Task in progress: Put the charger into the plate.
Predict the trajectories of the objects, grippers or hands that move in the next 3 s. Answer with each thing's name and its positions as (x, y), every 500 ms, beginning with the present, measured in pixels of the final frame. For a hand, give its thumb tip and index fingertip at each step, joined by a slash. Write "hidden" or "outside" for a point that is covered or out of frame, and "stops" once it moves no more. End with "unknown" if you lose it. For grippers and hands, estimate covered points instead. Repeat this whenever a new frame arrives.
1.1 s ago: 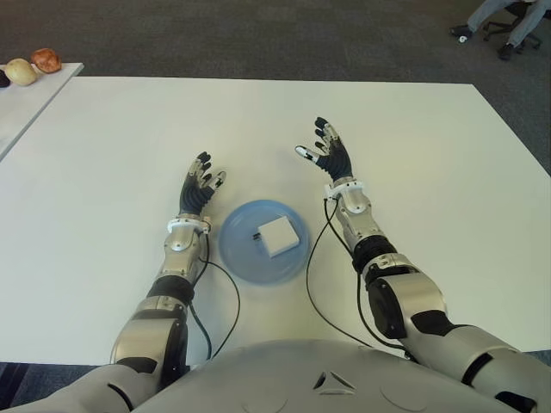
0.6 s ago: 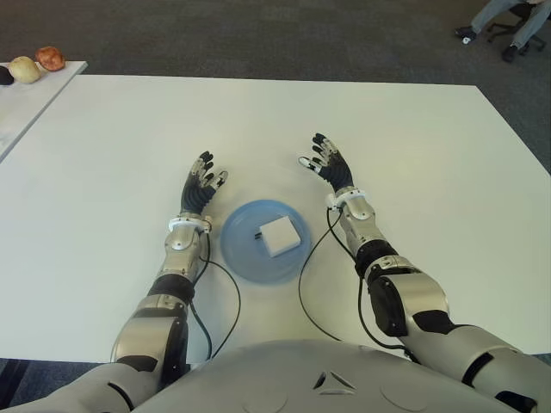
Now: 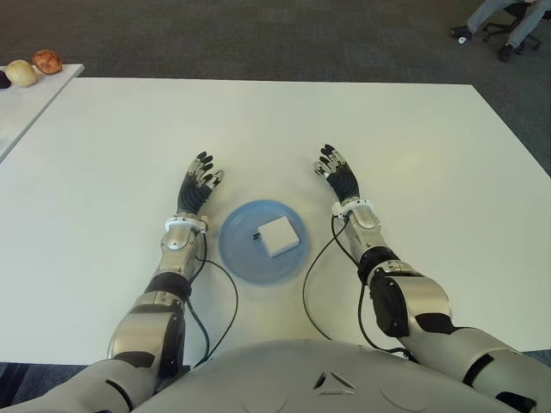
left robot hand: (222, 171)/(205, 152) (210, 171)/(192, 153) (205, 173)/(187, 154) (204, 175)/(187, 156) (203, 177)/(185, 158) stops
right robot hand: (315, 164)/(326, 145) (313, 166)/(323, 147) (312, 168)/(321, 148) (312, 173)/(317, 153) (311, 174)/(319, 153) stops

